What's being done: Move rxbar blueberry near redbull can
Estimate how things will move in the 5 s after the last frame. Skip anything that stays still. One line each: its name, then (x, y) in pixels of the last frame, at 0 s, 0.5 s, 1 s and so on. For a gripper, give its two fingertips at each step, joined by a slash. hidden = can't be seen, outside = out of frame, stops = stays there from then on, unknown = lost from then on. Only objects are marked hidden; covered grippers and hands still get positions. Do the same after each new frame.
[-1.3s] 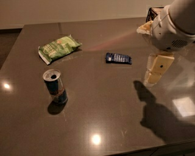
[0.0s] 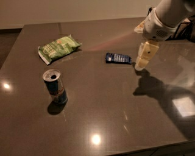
blue snack bar: (119, 58) (119, 58) (119, 58) (119, 58) (119, 58) (118, 58) (116, 58) (110, 60) (102, 65) (93, 71) (84, 77)
robot gripper: (138, 69)/(135, 30) (134, 64)/(133, 31) (129, 63)/(129, 35) (125, 65)/(124, 38) (120, 66)/(119, 44) (117, 62)/(116, 50) (115, 60)/(113, 53) (109, 63)/(106, 55) (100, 66)/(98, 59) (91, 69)/(88, 63) (81, 72)/(78, 67)

